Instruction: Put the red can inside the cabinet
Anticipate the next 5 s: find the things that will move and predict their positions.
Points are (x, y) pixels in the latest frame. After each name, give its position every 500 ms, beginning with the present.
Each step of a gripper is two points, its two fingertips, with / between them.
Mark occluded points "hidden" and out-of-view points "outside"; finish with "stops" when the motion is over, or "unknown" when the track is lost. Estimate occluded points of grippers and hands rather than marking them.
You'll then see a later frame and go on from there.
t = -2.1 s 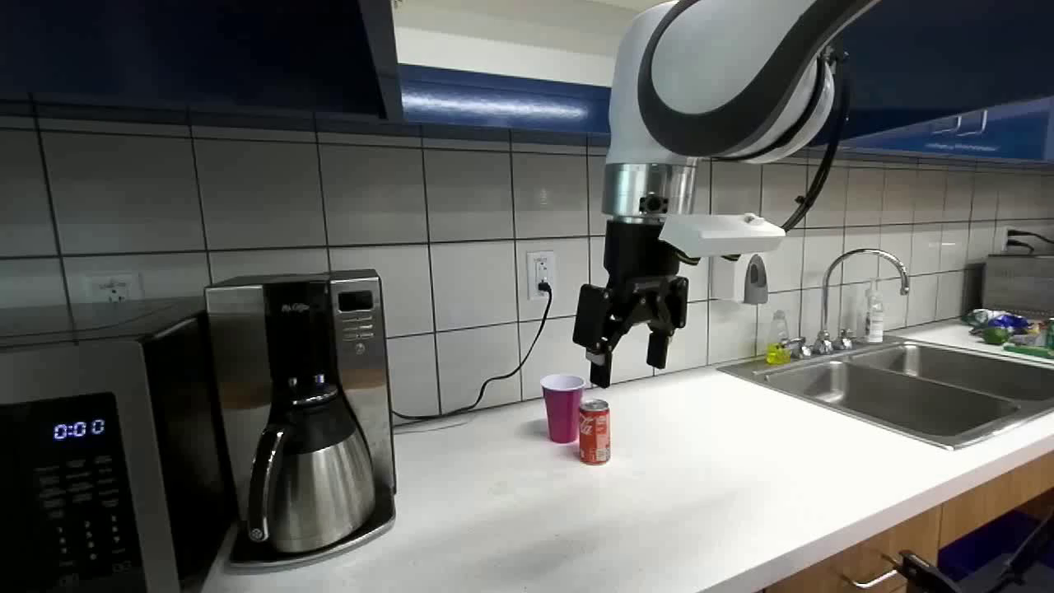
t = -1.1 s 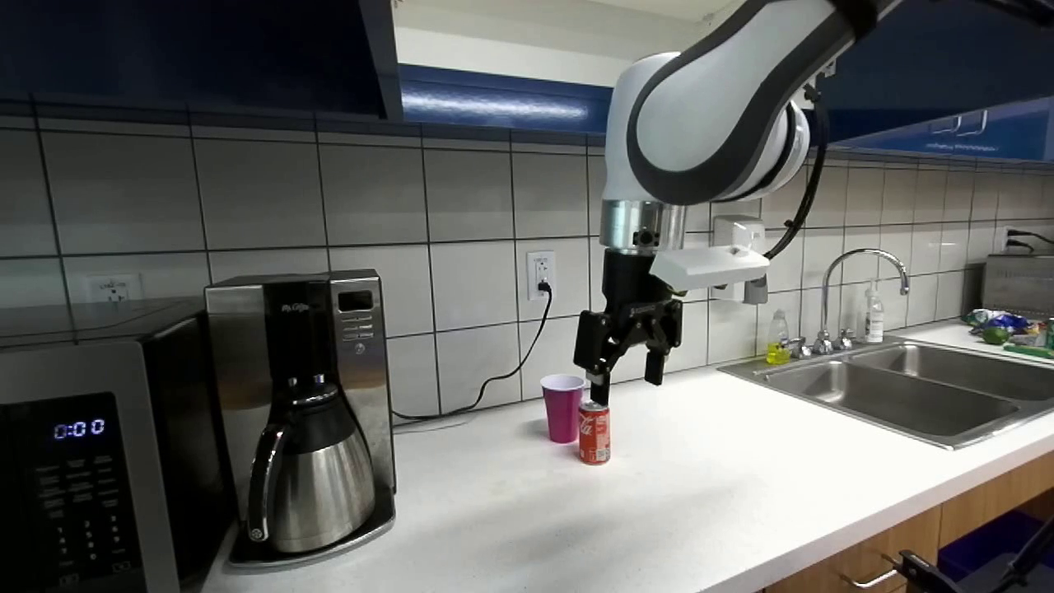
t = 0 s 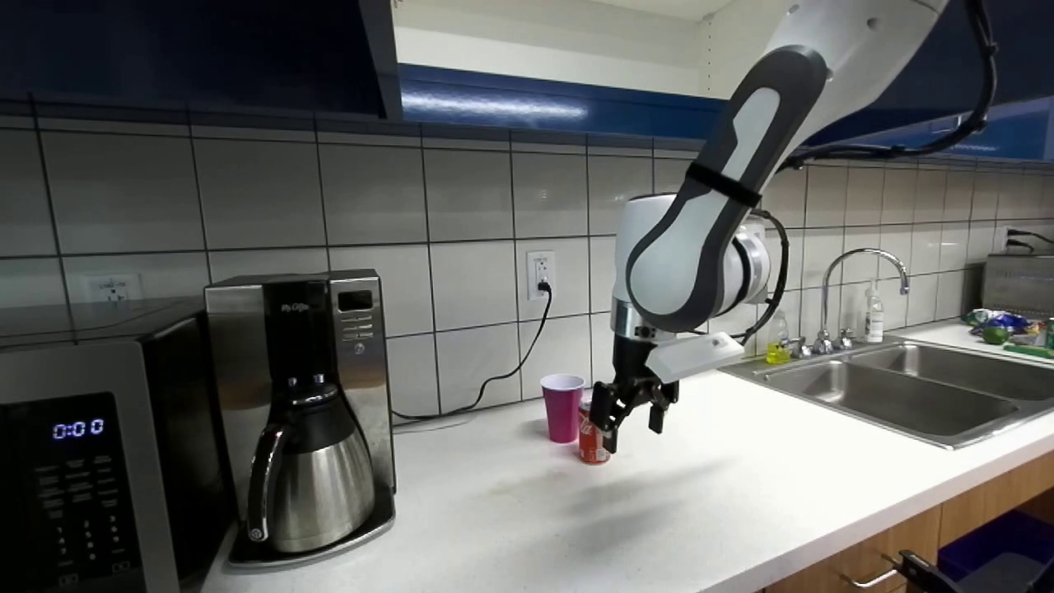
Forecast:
gripper: (652, 429)/(612, 449) (648, 428)/(611, 448) (633, 424)/(596, 443) (621, 421)/(583, 439) (623, 421)/(584, 438) (626, 420)/(586, 437) (624, 419)/(585, 436) (621, 416)/(582, 433) (620, 414)/(581, 432) (610, 419)/(584, 431) (607, 419)/(581, 430)

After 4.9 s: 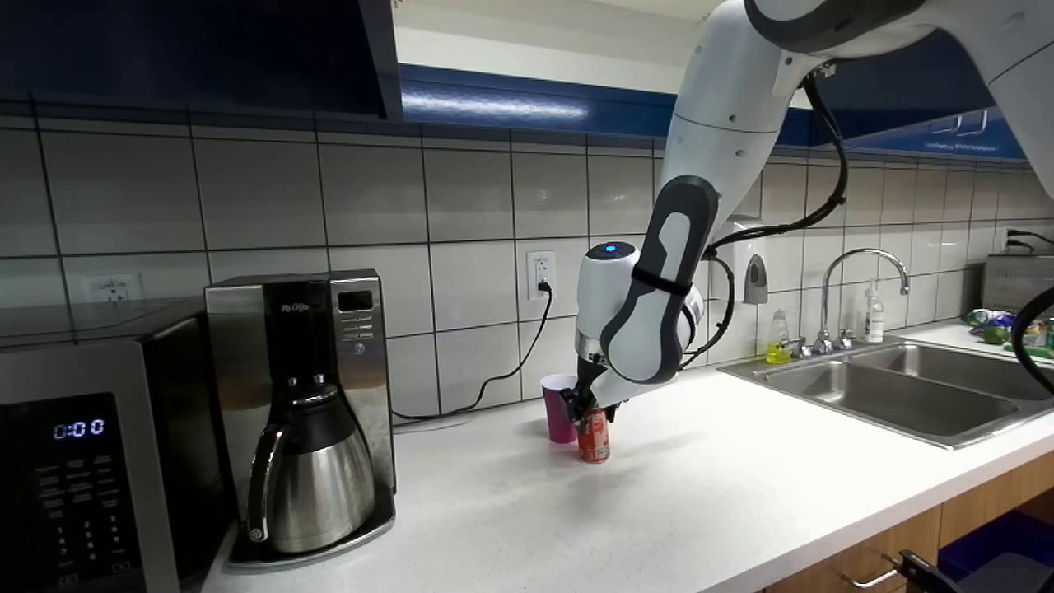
red soda can: (591, 432) (586, 432) (581, 425) (579, 407) (573, 370) (563, 315) (566, 247) (568, 175) (566, 110) (564, 63) (562, 42)
gripper: (607, 419)/(582, 430) (604, 419)/(579, 431) (595, 413)/(568, 425) (596, 395)/(568, 407) (588, 355)/(556, 367) (579, 304)/(543, 314) (586, 234)/(549, 241) (590, 166)/(551, 171) (591, 97)/(551, 100) (586, 53)/(547, 54) (584, 29)/(545, 30)

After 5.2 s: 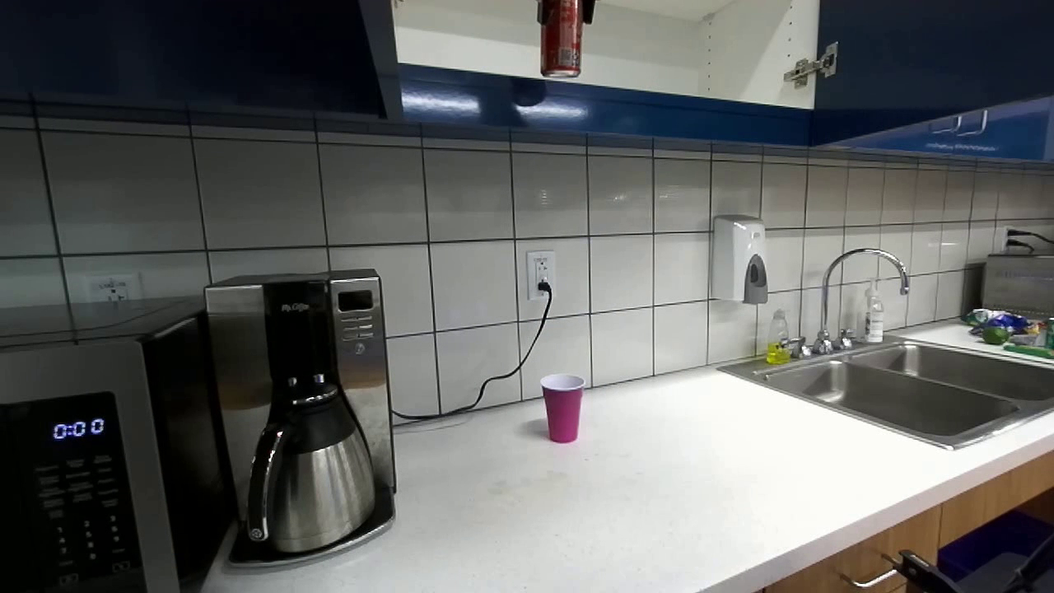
red soda can: (562, 33) (558, 24) (553, 22) (548, 29) (543, 43) stops
gripper: (584, 21)/(545, 23) (580, 7)/(542, 9) (575, 7)/(537, 9) (569, 16)/(533, 17) (563, 38)/(529, 39) (567, 38)/(524, 39) (570, 34)/(519, 35) (566, 38)/(511, 37) (576, 47)/(519, 46) (603, 88)/(542, 90) (627, 180)/(569, 187)

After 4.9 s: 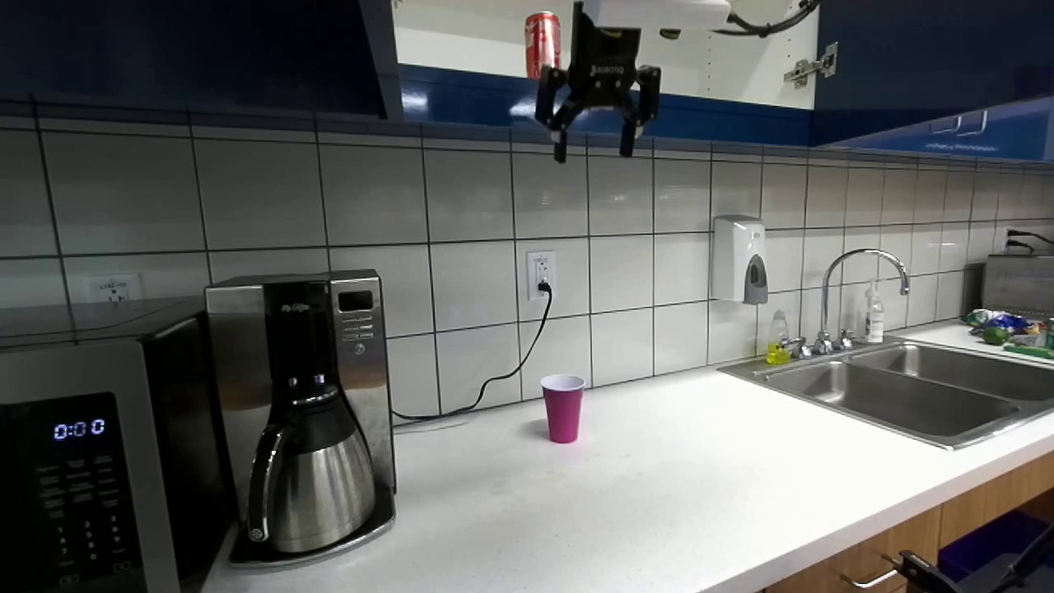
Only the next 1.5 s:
gripper: (621, 153)/(562, 159) (644, 238)/(589, 248) (662, 292)/(608, 304) (664, 310)/(610, 321)

